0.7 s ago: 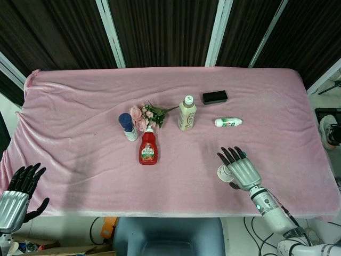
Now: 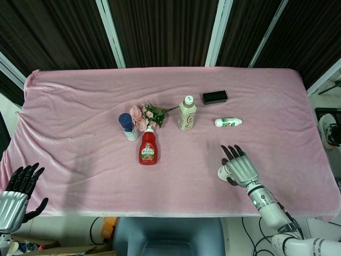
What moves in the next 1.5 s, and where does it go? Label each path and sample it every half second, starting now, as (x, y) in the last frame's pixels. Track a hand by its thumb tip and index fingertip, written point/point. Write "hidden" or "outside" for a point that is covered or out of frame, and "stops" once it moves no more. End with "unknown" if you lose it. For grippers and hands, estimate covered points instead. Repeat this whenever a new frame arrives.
white paper cup: (227, 172) (241, 155) stops
right robot hand: (228, 178)/(223, 162) (241, 162)/(239, 145) (243, 160)/(241, 141) (249, 163)/(244, 134)

